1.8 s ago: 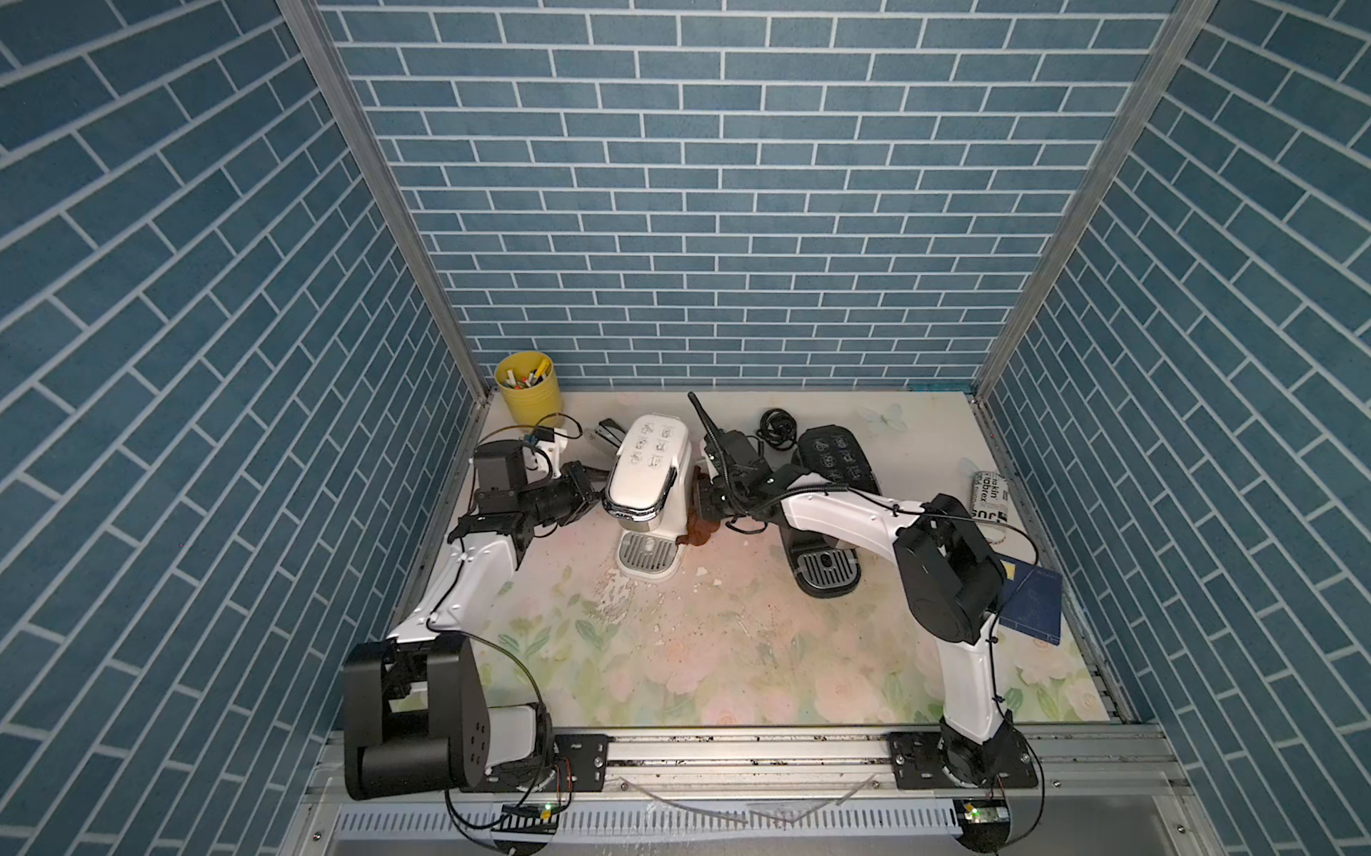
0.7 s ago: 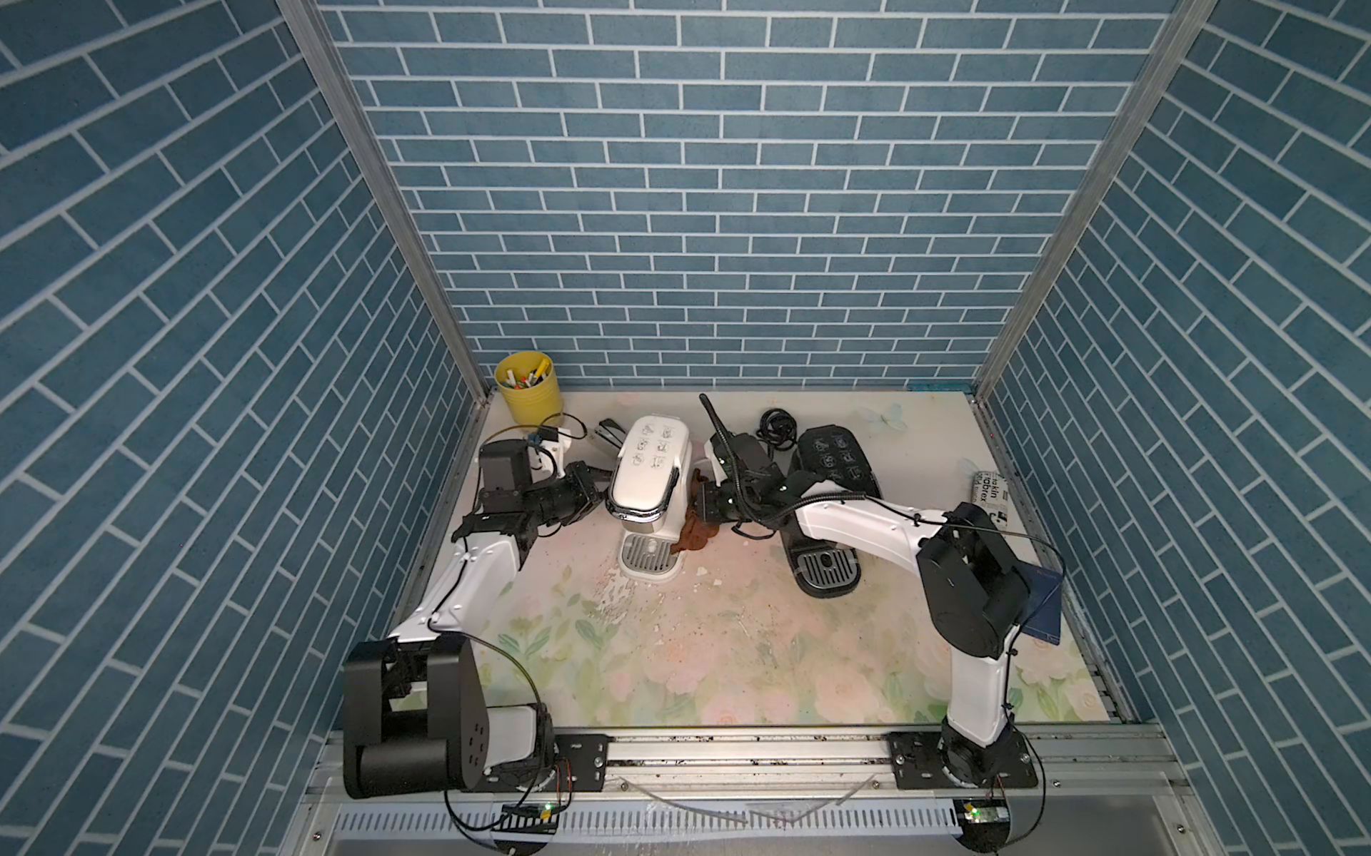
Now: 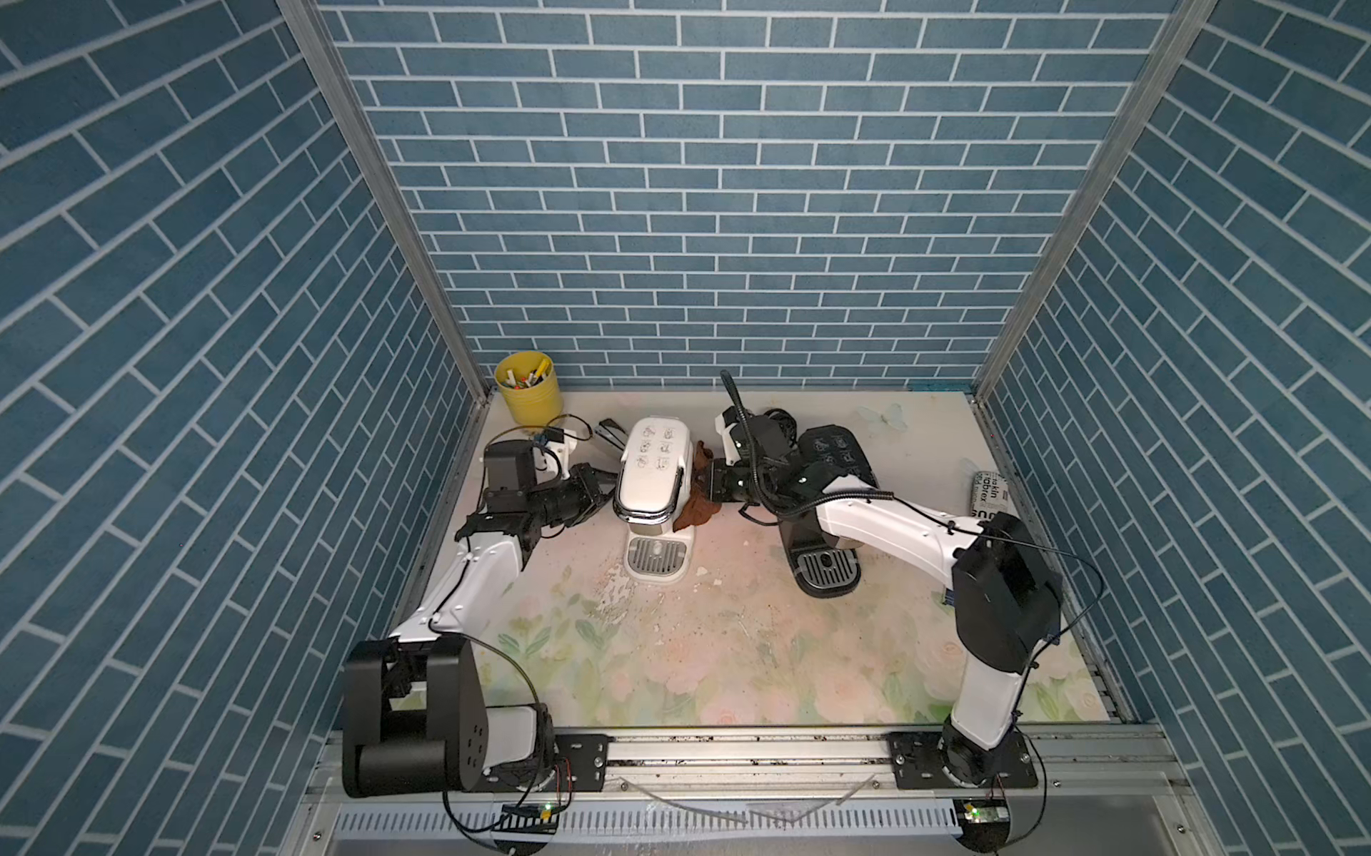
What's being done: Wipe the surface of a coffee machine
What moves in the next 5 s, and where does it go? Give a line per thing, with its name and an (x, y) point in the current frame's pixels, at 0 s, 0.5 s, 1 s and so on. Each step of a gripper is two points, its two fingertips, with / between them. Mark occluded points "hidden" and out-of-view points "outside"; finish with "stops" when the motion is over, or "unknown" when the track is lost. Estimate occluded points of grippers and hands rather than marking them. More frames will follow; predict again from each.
brown cloth: (696, 488) (707, 476) (720, 463) (645, 515) (628, 544) (629, 551) (632, 532) (666, 484) (679, 467) (650, 452) (610, 455)
robot's left gripper: (626, 481)/(628, 479) (626, 482)/(628, 480) (601, 471)/(611, 465) (575, 460)/(593, 453) (563, 468)/(580, 459) (564, 469)/(580, 459) (567, 462)/(582, 453) (607, 417)/(613, 426) (678, 454)/(676, 478) (677, 464)/(677, 466) (597, 442)/(599, 441)
robot's right gripper: (695, 478)/(700, 478) (697, 507)/(702, 507) (726, 453)/(731, 452) (639, 507)/(642, 500) (641, 555)/(644, 548) (631, 539)/(634, 532) (635, 546)/(637, 539) (711, 441)/(716, 434) (689, 461)/(691, 455) (680, 460)/(692, 440) (661, 423)/(693, 410)

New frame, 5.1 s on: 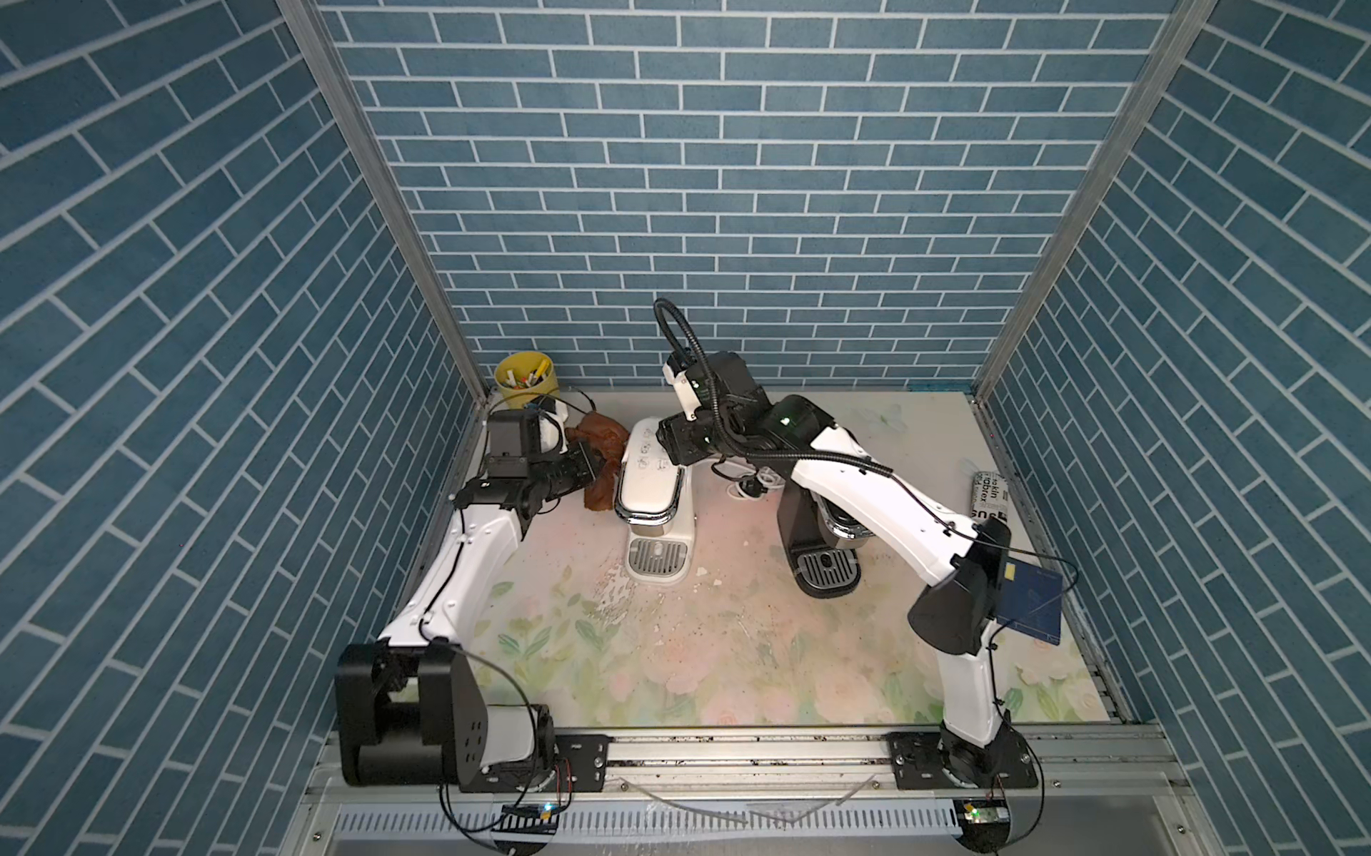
brown cloth: (602, 458) (604, 484) (606, 459) (610, 478) (608, 462) (617, 541) (615, 526) (633, 552) (629, 541) (638, 551) (659, 559)
robot's left gripper: (602, 456)/(605, 455) (613, 478)/(615, 477) (620, 446)/(622, 445) (624, 495)/(626, 494) (622, 462)/(624, 461) (626, 539)/(627, 538) (627, 523)/(628, 521) (646, 549)/(648, 547) (643, 525)/(645, 524) (648, 544)/(650, 543) (664, 534)/(665, 533)
robot's right gripper: (657, 436)/(689, 422) (651, 457)/(681, 441) stops

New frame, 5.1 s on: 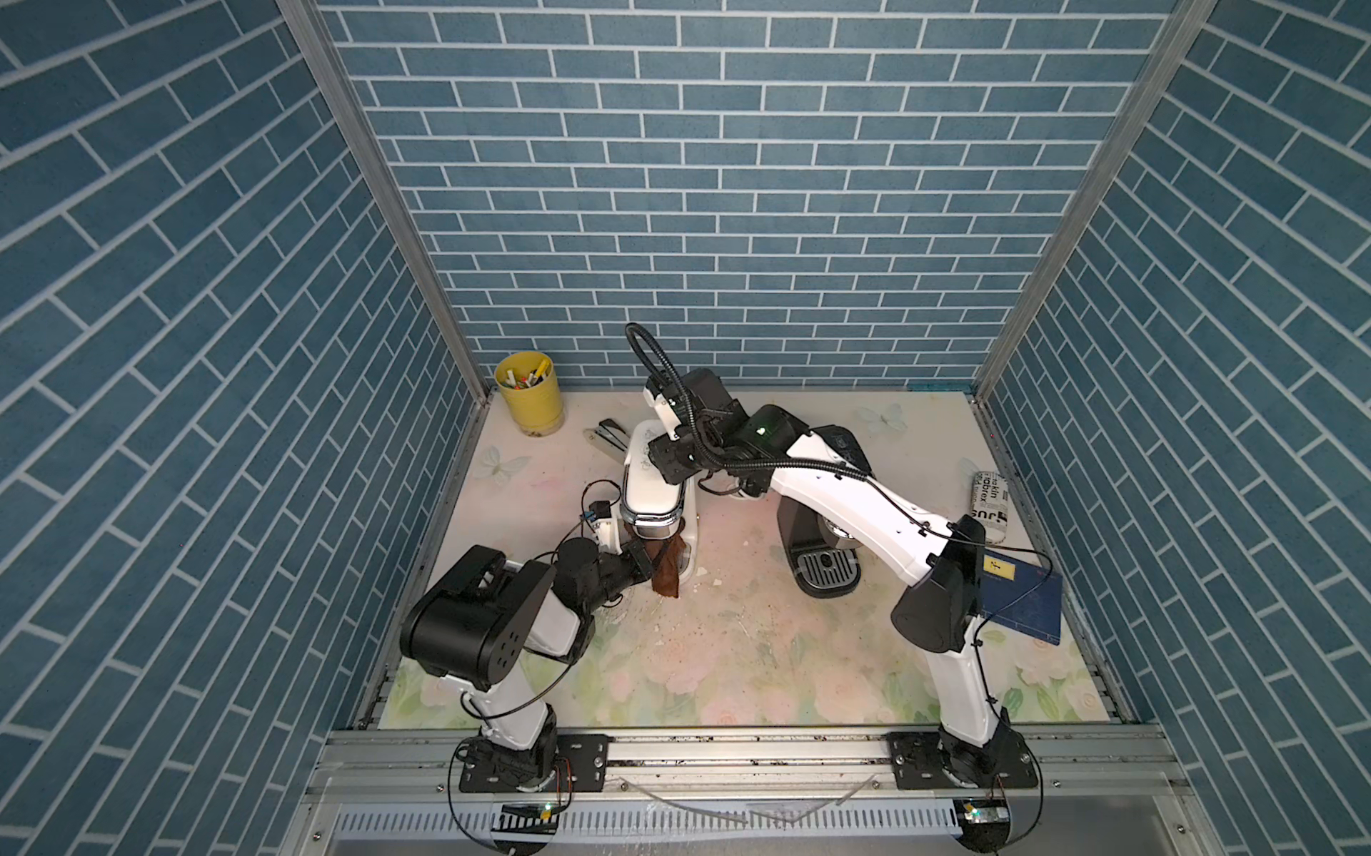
brown cloth: (664, 561) (673, 552) (647, 559) (651, 561) (671, 565) (645, 563) (658, 563) (634, 559) (553, 535) (585, 501) (705, 505)
robot's left gripper: (669, 538)/(670, 538) (676, 532)/(677, 532) (656, 540)/(657, 539) (661, 549)/(662, 548) (677, 556)/(678, 555) (652, 556)/(653, 555) (667, 551)/(668, 549) (646, 553)/(647, 552) (573, 530)/(574, 529) (605, 507)/(608, 507) (713, 534)/(717, 535)
robot's right gripper: (649, 459)/(673, 447) (648, 460)/(672, 447) (648, 460)/(671, 448) (649, 460)/(671, 448) (649, 460)/(672, 448) (649, 460)/(672, 447) (650, 460)/(672, 447) (648, 460)/(672, 447) (647, 466)/(677, 449) (717, 417)/(752, 403) (771, 429)/(807, 418)

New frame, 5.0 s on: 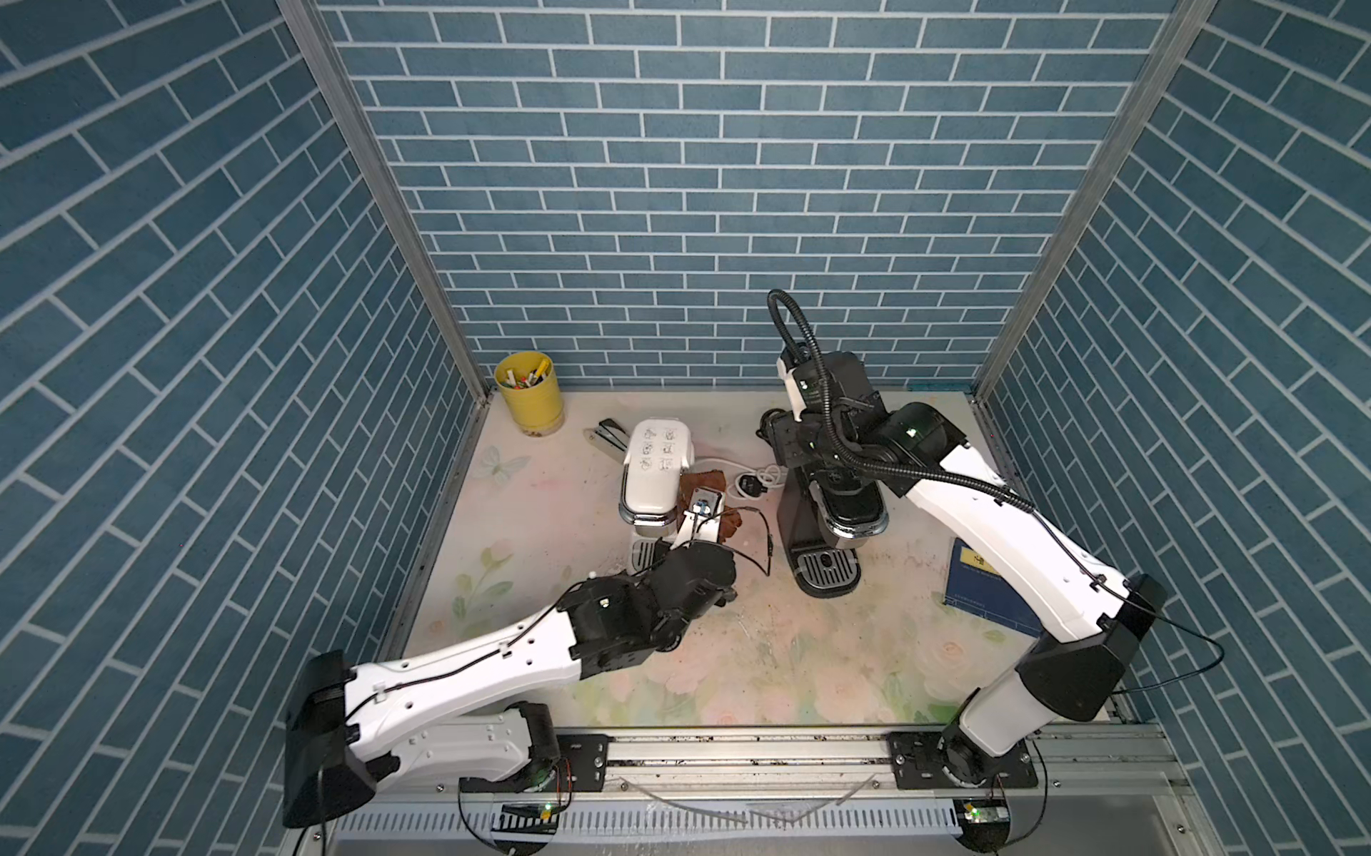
brown cloth: (705, 505) (684, 514) (670, 544) (668, 545) (663, 562) (655, 597) (620, 609) (596, 564) (579, 480) (651, 464) (703, 492)
robot's left gripper: (713, 534)/(717, 535) (691, 527)/(694, 528) (676, 558)/(678, 559) (682, 546)/(685, 547) (676, 574)/(678, 574) (653, 592)/(656, 592) (616, 597)/(619, 596) (594, 561)/(597, 560) (553, 464)/(556, 463) (652, 469)/(655, 469) (703, 498)/(707, 499)
robot's right gripper: (771, 429)/(807, 418) (778, 434)/(815, 424) (777, 436)/(812, 427) (773, 439)/(809, 429) (774, 439)/(809, 429) (779, 443)/(814, 434) (780, 443)/(815, 434) (819, 451)/(856, 443) (831, 449)/(868, 442) (825, 441)/(861, 434) (827, 438)/(863, 431)

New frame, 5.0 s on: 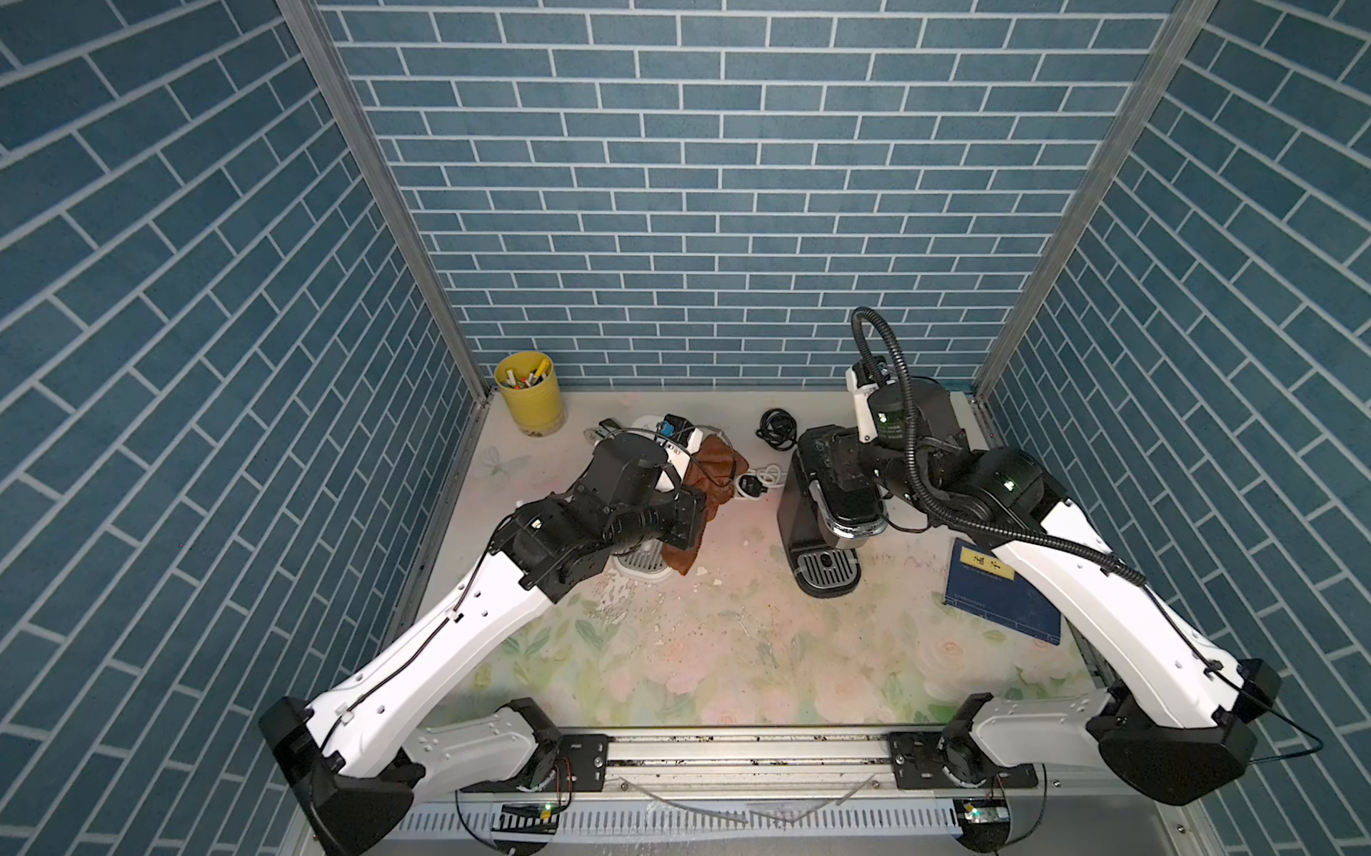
brown cloth: (703, 492) (664, 479) (648, 478) (655, 464) (634, 484) (643, 456) (625, 484) (660, 516) (634, 559) (608, 567) (573, 544)
robot's left gripper: (703, 498)/(707, 499) (662, 483)/(665, 484) (632, 494)/(635, 494) (649, 472)/(652, 472) (632, 488)/(635, 488) (638, 462)/(641, 462) (627, 494)/(630, 494) (662, 524)/(665, 524) (639, 575)/(642, 575) (620, 558)/(623, 558) (584, 545)/(587, 544)
robot's right gripper: (827, 438)/(863, 431) (807, 443)/(841, 436) (777, 453)/(807, 444) (709, 439)/(737, 430) (663, 435)/(691, 424) stops

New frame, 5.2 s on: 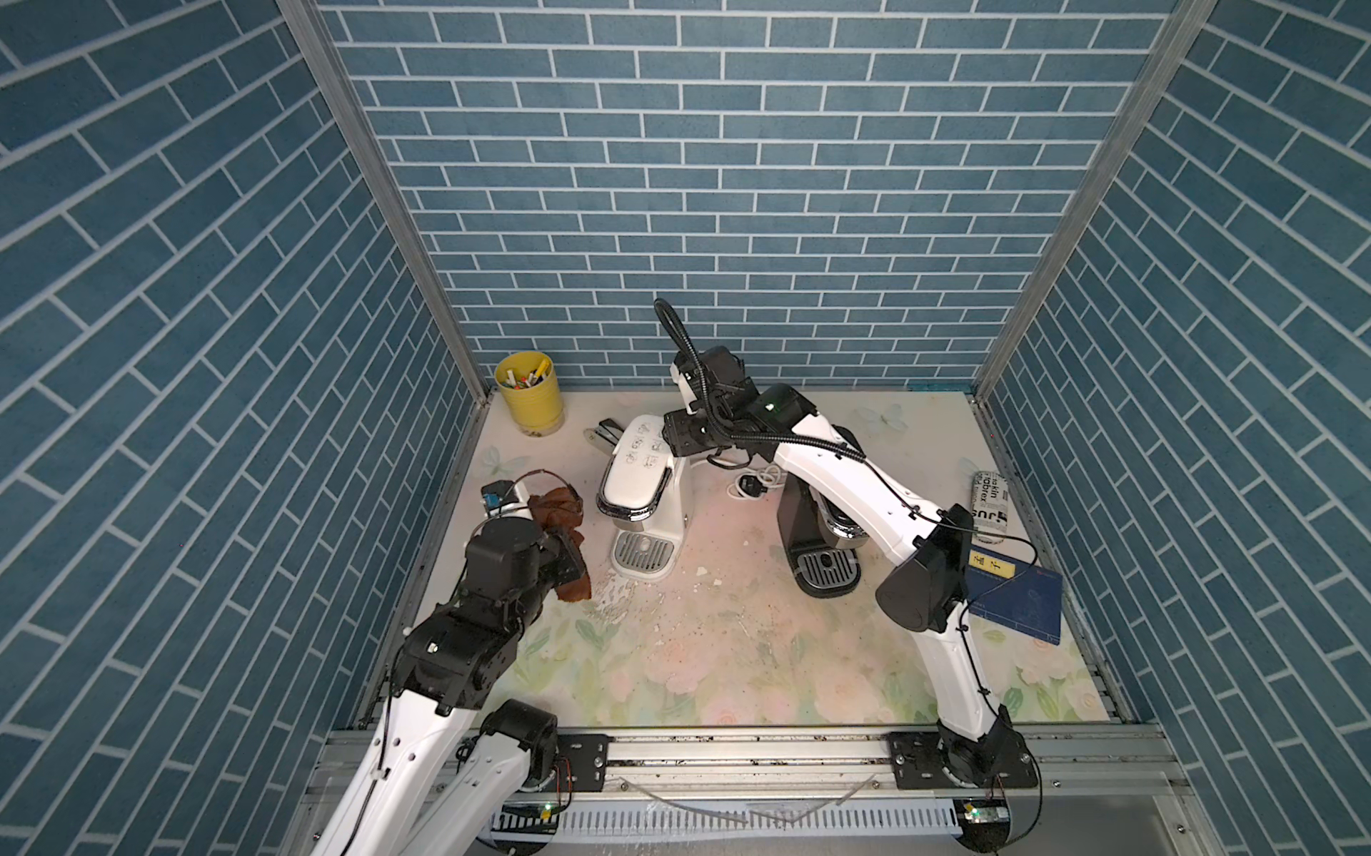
brown cloth: (559, 535) (636, 460) (655, 464) (662, 460) (639, 442) (612, 447) (613, 463) (619, 485) (652, 463) (665, 449) (664, 471)
robot's left gripper: (562, 531)/(566, 530) (640, 458)/(643, 458) (664, 470)/(666, 470) (663, 459)/(666, 459) (624, 446)/(626, 445) (617, 453)/(620, 452) (621, 468)/(623, 467) (628, 490)/(631, 490) (660, 464)/(663, 464) (667, 439)/(670, 439) (672, 511)/(675, 512)
robot's right gripper: (664, 434)/(692, 427) (672, 436)/(700, 429) (688, 433)/(717, 426) (698, 427)/(727, 420) (685, 432)/(714, 425) (637, 446)/(666, 437) (648, 439)/(677, 432) (673, 438)/(703, 430) (688, 443)/(718, 434) (697, 443)/(727, 435) (716, 439)/(747, 432)

